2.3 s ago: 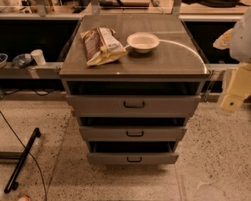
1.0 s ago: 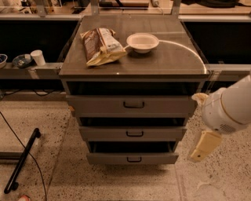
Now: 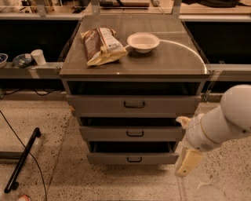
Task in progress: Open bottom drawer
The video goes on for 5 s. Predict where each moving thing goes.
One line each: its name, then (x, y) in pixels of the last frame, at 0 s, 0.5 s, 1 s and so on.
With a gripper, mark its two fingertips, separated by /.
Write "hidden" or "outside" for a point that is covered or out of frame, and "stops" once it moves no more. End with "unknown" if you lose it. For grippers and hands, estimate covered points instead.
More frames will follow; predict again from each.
white gripper with yellow fingers: (176, 119)/(178, 175) (172, 133)/(171, 186) (173, 137)/(170, 187) (159, 144)/(165, 194) (154, 146)/(163, 196) (153, 146)/(163, 195) (151, 148)/(163, 193) (150, 150)/(162, 193) (150, 151)/(161, 193) (149, 151)/(160, 193) (148, 151)/(158, 192)

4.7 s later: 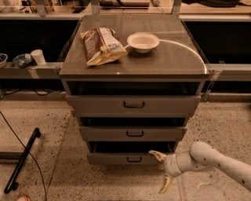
white gripper with yellow fingers: (149, 152)/(160, 193) (148, 151)/(157, 191) (149, 151)/(157, 188) (151, 150)/(158, 186) (154, 148)/(159, 182) (157, 146)/(161, 178) (158, 146)/(163, 177) (157, 149)/(160, 174) (156, 152)/(158, 172) (156, 153)/(158, 171) (157, 149)/(160, 175)

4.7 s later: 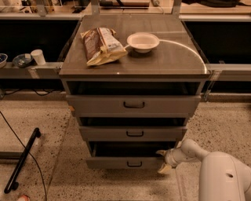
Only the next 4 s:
grey drawer with black handle: (133, 156) (133, 157) (133, 157) (133, 158) (133, 158) (133, 162) (133, 166) (133, 168) (133, 172)
white gripper with yellow fingers: (156, 152)/(158, 172) (158, 148)/(161, 177) (157, 148)/(161, 180) (156, 151)/(161, 181) (154, 158)/(160, 182) (155, 166)/(162, 189) (156, 173)/(165, 196) (160, 178)/(170, 199) (164, 186)/(175, 199)

